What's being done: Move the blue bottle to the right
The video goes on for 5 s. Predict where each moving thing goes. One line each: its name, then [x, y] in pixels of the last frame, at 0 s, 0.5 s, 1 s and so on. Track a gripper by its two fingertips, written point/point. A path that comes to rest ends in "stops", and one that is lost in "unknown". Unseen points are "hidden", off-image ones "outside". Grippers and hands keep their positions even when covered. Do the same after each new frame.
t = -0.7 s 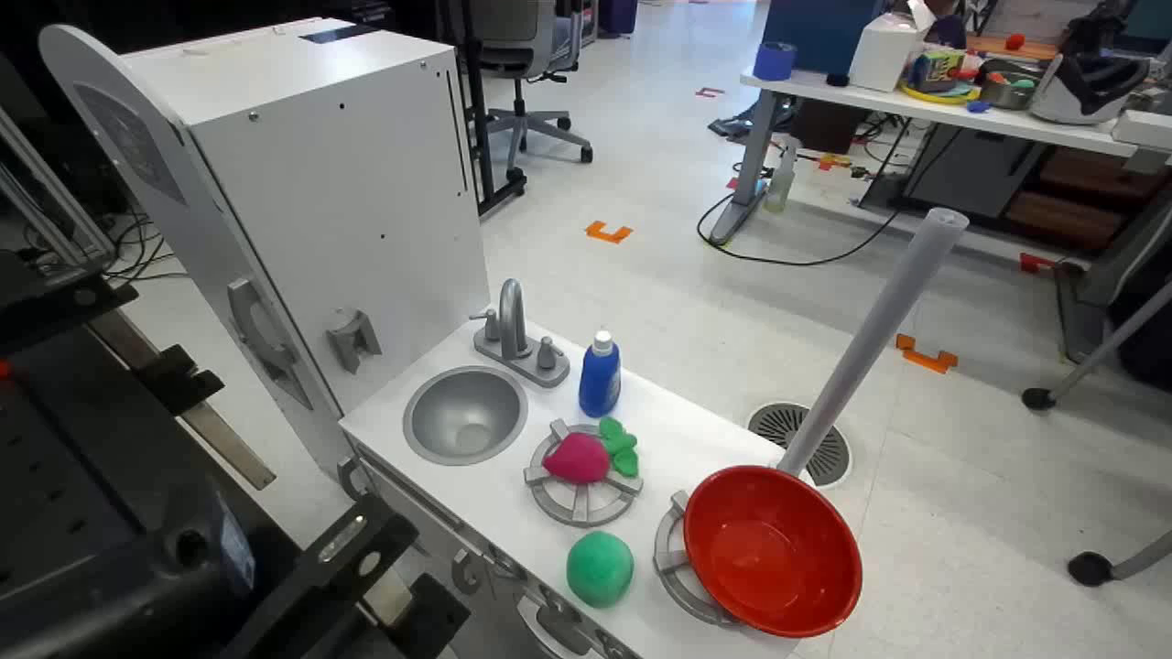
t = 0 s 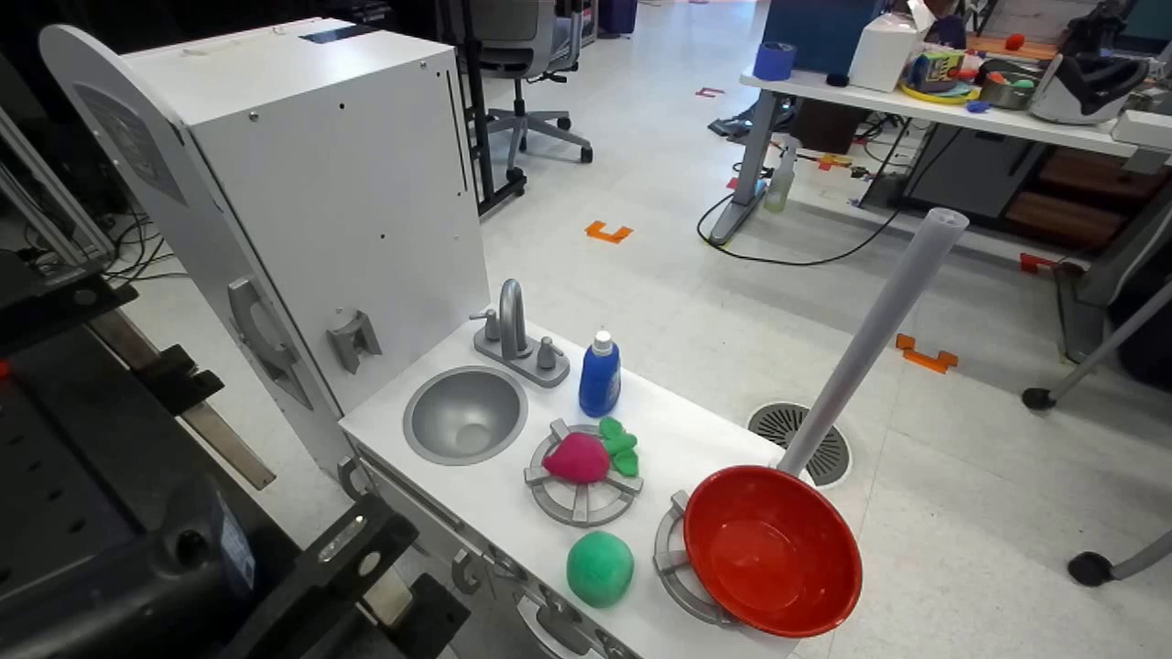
blue bottle with white cap: [599, 377] [599, 377] [599, 377] [599, 377] [599, 377] [599, 377] [599, 377] [603, 375] [622, 363] [648, 353] [665, 384]
gripper: outside outside outside [600, 145]/[529, 118] [646, 287]/[587, 257] [641, 334]/[590, 303] [633, 346]/[584, 314] [615, 356]/[586, 336] [614, 355]/[602, 348] [644, 322]/[631, 314] [668, 362]/[657, 351]

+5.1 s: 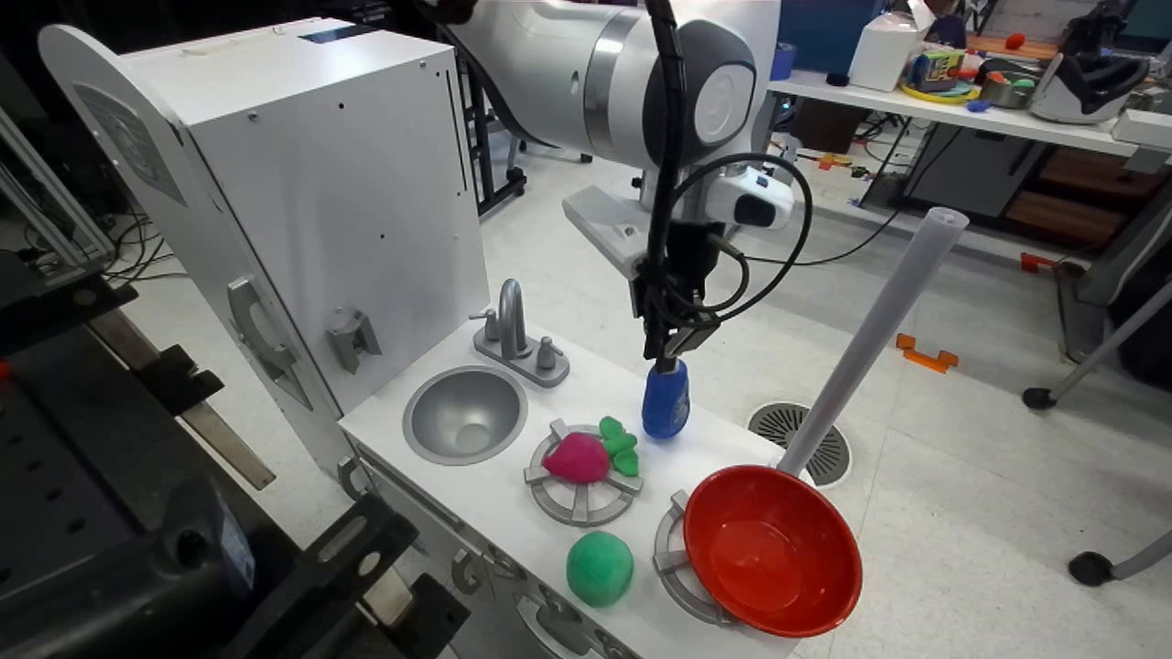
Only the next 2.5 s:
blue bottle with white cap: [665, 397] [668, 421] [671, 432] [673, 442] stops
gripper: [663, 370]/[653, 359] [665, 391]/[658, 379] [670, 407]/[663, 394] [673, 416]/[659, 387] [646, 414]/[621, 367] [588, 360]/[557, 323]

